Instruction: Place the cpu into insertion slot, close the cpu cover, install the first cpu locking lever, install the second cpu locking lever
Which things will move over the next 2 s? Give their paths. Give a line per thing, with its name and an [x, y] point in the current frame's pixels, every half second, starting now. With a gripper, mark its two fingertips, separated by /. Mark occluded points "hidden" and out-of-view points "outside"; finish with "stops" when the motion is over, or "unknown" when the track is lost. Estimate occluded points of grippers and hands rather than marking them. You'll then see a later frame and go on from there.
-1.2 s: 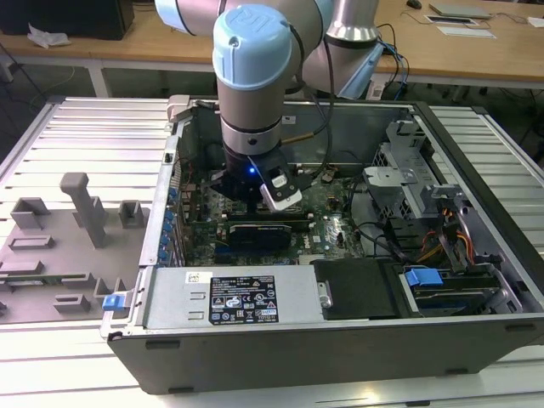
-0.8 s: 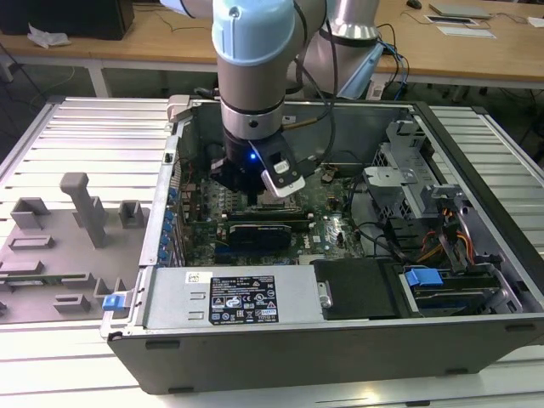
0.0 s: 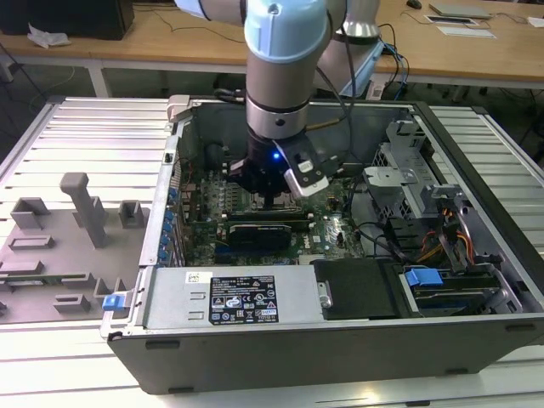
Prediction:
gripper: [268, 204]/[267, 204] [275, 199]/[275, 199] [275, 192]/[274, 192] stops

